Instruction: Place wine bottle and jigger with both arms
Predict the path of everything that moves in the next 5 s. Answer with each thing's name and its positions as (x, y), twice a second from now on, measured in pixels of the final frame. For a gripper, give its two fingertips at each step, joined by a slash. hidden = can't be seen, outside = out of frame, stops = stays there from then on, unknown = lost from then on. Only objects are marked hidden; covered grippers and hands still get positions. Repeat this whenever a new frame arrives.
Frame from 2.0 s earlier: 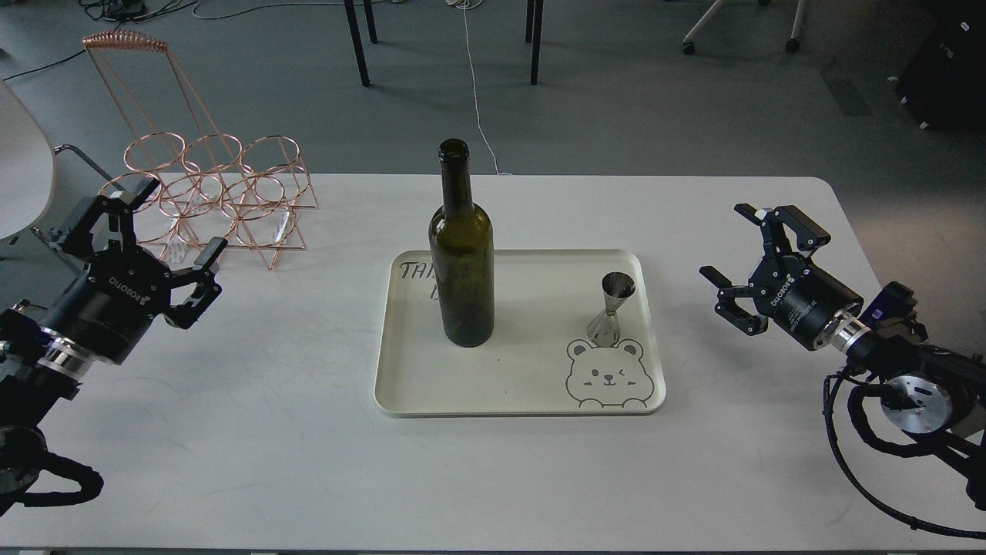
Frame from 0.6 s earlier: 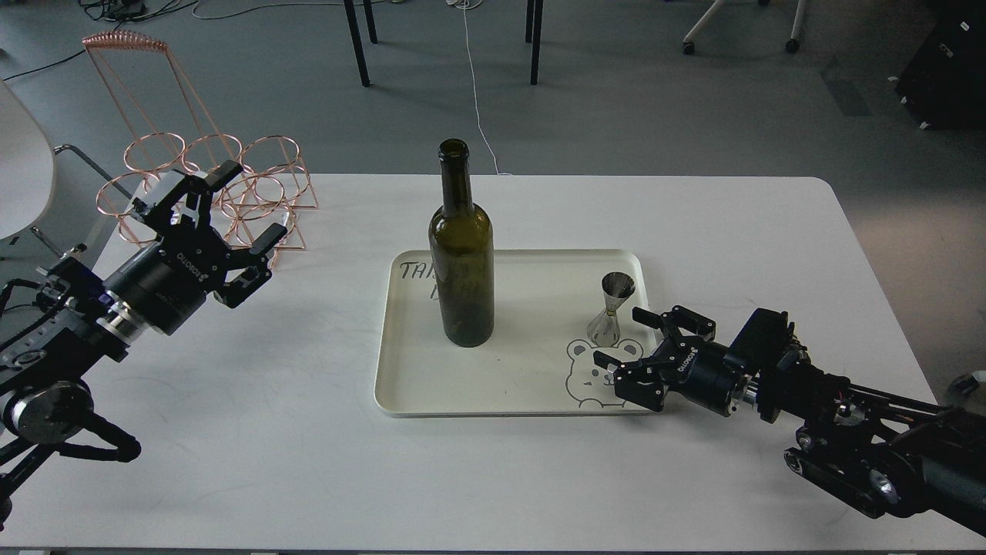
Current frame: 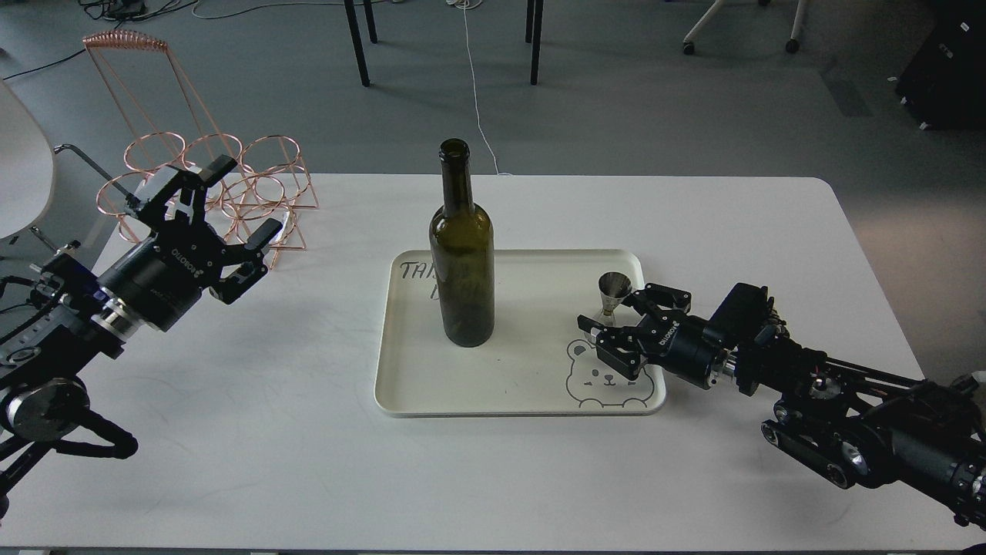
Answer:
steel jigger: (609, 308) (624, 271) (760, 235) (791, 276) (783, 283) stops
robot's left gripper: (228, 159)/(275, 217) (226, 156)/(273, 215) (227, 155)/(274, 214) (230, 157)/(277, 215) (230, 157)/(277, 215) (230, 158)/(277, 216) (238, 162)/(282, 221) (236, 154)/(270, 214) (383, 214)/(349, 191) (451, 204)/(409, 159) (479, 195)/(441, 154)
robot's right gripper: (584, 315)/(596, 302) (600, 272)/(608, 265) (743, 221)/(753, 218) (774, 262)/(785, 261) (760, 263)/(781, 260) (753, 274)/(803, 266) (822, 286)/(872, 282) (851, 70)/(829, 129) (729, 127)/(686, 184) (734, 151)/(691, 206) (734, 152)/(692, 207)

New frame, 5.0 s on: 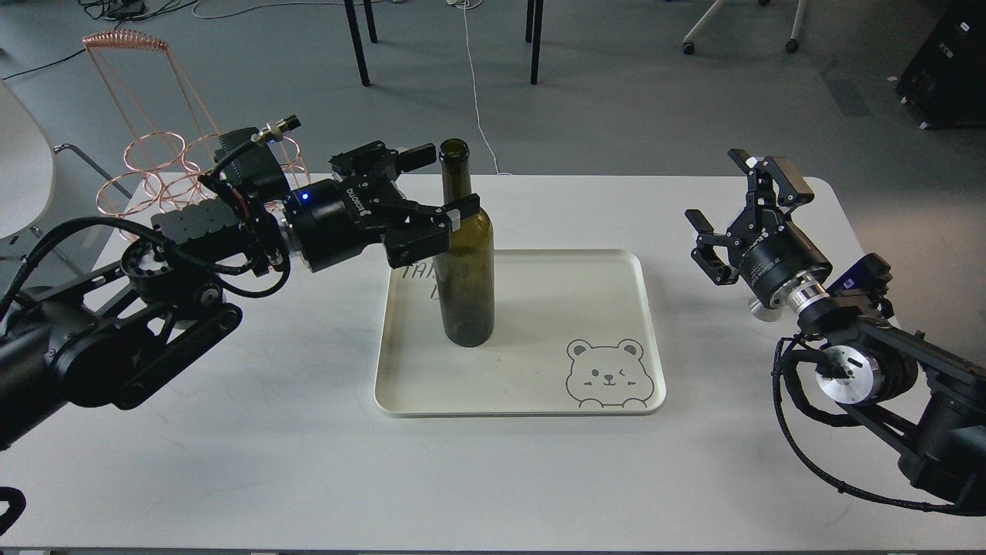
dark green wine bottle: (462, 256) (462, 256) (462, 256) (464, 209) (340, 142) (241, 91) (230, 108) (226, 122) (231, 148) (242, 175) (240, 177)
robot's left gripper: (480, 195)/(441, 154) (488, 192)/(456, 157) (492, 176)/(485, 169) (473, 83)/(469, 79) outside outside outside (226, 13)/(219, 9) (226, 52)/(218, 49) (231, 85)/(219, 83) (246, 94)/(196, 85)

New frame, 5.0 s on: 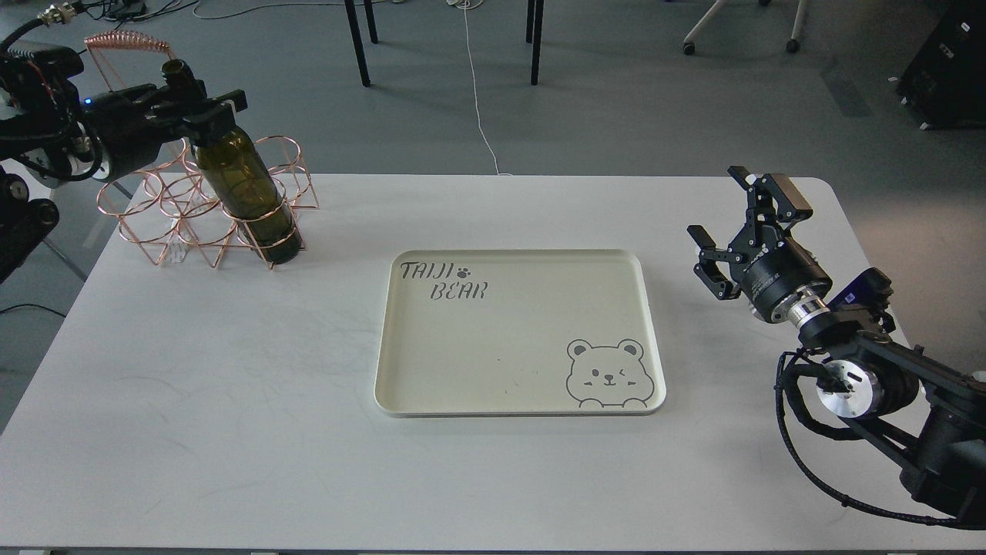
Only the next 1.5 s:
robot's left gripper: (246, 94)/(195, 85) (233, 84)/(178, 78) (170, 106)/(120, 106) (281, 63)/(305, 124)
robot's right gripper: (734, 169)/(694, 223) (735, 168)/(694, 222) (734, 165)/(693, 219) (716, 163)/(673, 215)

